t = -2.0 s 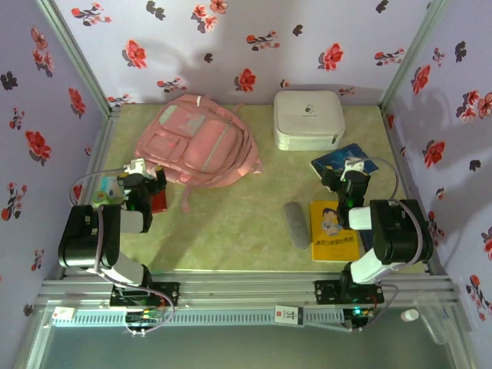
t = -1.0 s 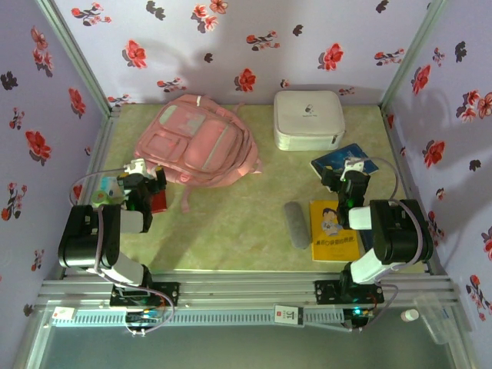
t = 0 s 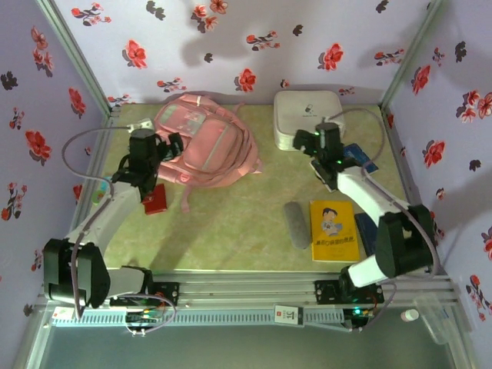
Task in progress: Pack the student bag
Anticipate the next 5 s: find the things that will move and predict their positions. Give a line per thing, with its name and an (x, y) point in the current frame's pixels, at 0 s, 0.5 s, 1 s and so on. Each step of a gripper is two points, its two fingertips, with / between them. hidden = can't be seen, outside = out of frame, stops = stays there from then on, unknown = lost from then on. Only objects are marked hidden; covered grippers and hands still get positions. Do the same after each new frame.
pink backpack: (198, 141) (198, 141) (198, 141) (200, 153) (202, 158) (202, 158) (209, 158) stops
robot's left gripper: (146, 145)/(174, 137) (181, 166)/(204, 157) (183, 176)/(205, 165) (184, 177)/(205, 164) (181, 178)/(200, 163) (190, 182)/(207, 165) (192, 173)/(210, 159) (185, 157)/(206, 146) (207, 155)/(232, 160) (223, 156)/(237, 160) (228, 158)/(235, 161)
robot's right gripper: (302, 136)/(328, 144) (238, 141)/(259, 143) (230, 144)/(249, 146) (231, 172)/(248, 177) (236, 143)/(255, 145) (243, 147)/(255, 148) (253, 160)/(259, 161) (235, 180)/(247, 182) (267, 149)/(289, 154) (273, 156)/(297, 163) (276, 156)/(296, 163)

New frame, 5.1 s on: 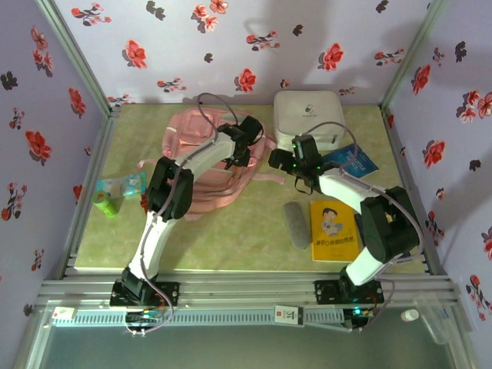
robot's left gripper: (230, 159)/(234, 160) (225, 149)/(225, 149) (218, 140)/(218, 140) (219, 141)/(219, 141) (218, 140)/(218, 141) (218, 140)/(219, 140) (218, 139)/(218, 139) (227, 142)/(227, 142) (236, 143)/(237, 143) (230, 134)/(230, 134) (230, 137)/(230, 137)
robot's right gripper: (275, 157)/(296, 164) (266, 162)/(284, 163) (261, 159)/(273, 157) (255, 162)/(263, 158) (251, 168)/(257, 164) (252, 164)/(254, 162) (252, 171)/(253, 171) (246, 187)/(246, 187) (242, 194)/(243, 193) (255, 161)/(271, 162) (250, 156)/(259, 162)

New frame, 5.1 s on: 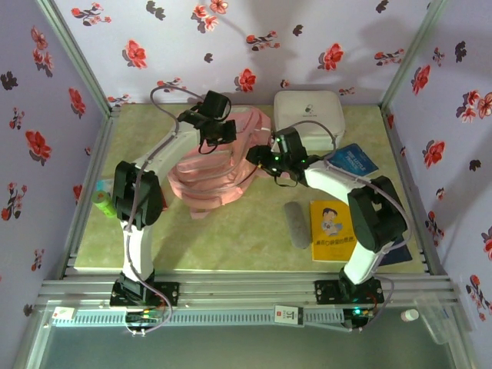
robot's left gripper: (231, 137)/(231, 137) (233, 138)/(234, 138) (226, 139)/(236, 137) (212, 178)/(231, 175) (229, 188)/(240, 185) (225, 187)/(233, 185) (225, 188)/(228, 187) (218, 189)/(218, 189) (212, 193)/(212, 193) (223, 194)/(224, 194) (225, 196)/(225, 196)
robot's right gripper: (248, 157)/(258, 163) (238, 155)/(247, 162) (240, 157)/(243, 159) (239, 154)/(240, 156) (232, 152)/(233, 153) (231, 151)/(231, 152) (231, 151)/(231, 152) (239, 152)/(240, 153) (243, 147)/(248, 151) (259, 161)/(270, 173) (246, 167)/(253, 174)

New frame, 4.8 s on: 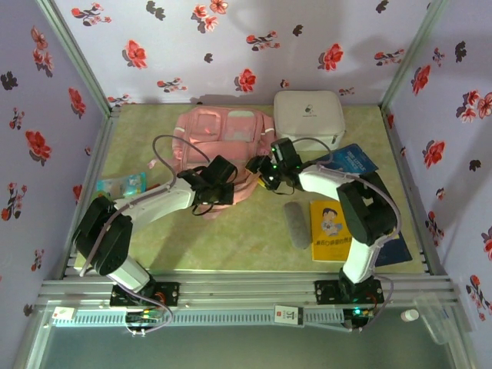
robot's left gripper: (225, 196)/(225, 196) (231, 191)/(231, 191) (240, 186)/(240, 186) (240, 187)/(240, 187) (230, 191)/(230, 191) (218, 193)/(218, 193) (245, 190)/(245, 190) (245, 193)/(245, 193) (237, 193)/(237, 193) (210, 196)/(210, 196) (193, 186)/(193, 186)
robot's right gripper: (249, 168)/(258, 179) (246, 155)/(253, 162) (254, 162)/(263, 173) (249, 170)/(253, 175) (253, 171)/(255, 173) (259, 165)/(267, 171) (266, 169)/(276, 183) (262, 175)/(270, 187) (266, 181)/(271, 186) stops

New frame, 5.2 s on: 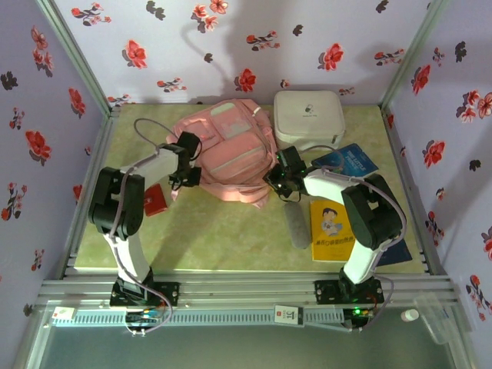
pink backpack: (225, 151) (218, 145) (214, 143) stops
yellow book: (334, 231) (334, 231) (334, 231) (334, 231) (334, 231) (312, 211) (307, 208) (301, 204) stops
gray glasses case: (297, 224) (297, 224) (297, 224) (297, 224) (297, 224) (278, 220) (268, 214) (257, 209) (253, 207) stops
robot's left gripper: (188, 183)/(188, 183) (172, 167)/(174, 167) (147, 158)/(168, 153) (153, 174)/(180, 167) (165, 173)/(191, 167) (167, 174)/(193, 169) (191, 179)/(216, 177) (252, 186)/(272, 190) (275, 181)/(291, 185) (282, 187)/(295, 191) (283, 190)/(292, 194)
robot's right gripper: (268, 180)/(272, 185) (247, 175)/(252, 180) (265, 169)/(283, 175) (308, 200)/(327, 210) (310, 212)/(328, 224) (295, 192)/(308, 205) (296, 179)/(311, 191) (312, 202)/(325, 212) (315, 202)/(325, 209) (314, 204)/(323, 210) (313, 204)/(320, 210)

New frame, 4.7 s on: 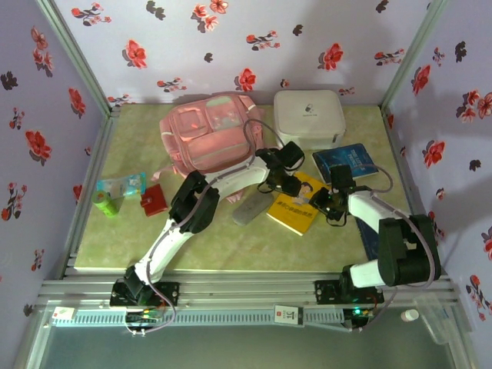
yellow book: (299, 202) (298, 202) (298, 202) (298, 201) (299, 198) (301, 180) (278, 152) (269, 148) (253, 137) (237, 127) (227, 115)
robot's left gripper: (282, 188)/(294, 192) (283, 190)/(292, 194) (283, 190)/(292, 194) (283, 191)/(291, 194) (277, 182)/(293, 187) (245, 154)/(270, 152) (252, 161)/(269, 153) (255, 152)/(265, 147) (252, 147)/(253, 147) (232, 136)/(233, 135) (215, 117)/(216, 116)
robot's right gripper: (314, 204)/(322, 210) (313, 203)/(319, 208) (314, 199)/(318, 202) (312, 195)/(315, 199) (315, 192)/(315, 192) (314, 172)/(314, 172) (293, 147)/(293, 147) (286, 143)/(286, 143) (286, 145)/(289, 147) (286, 147)/(294, 162) (265, 124)/(267, 145)

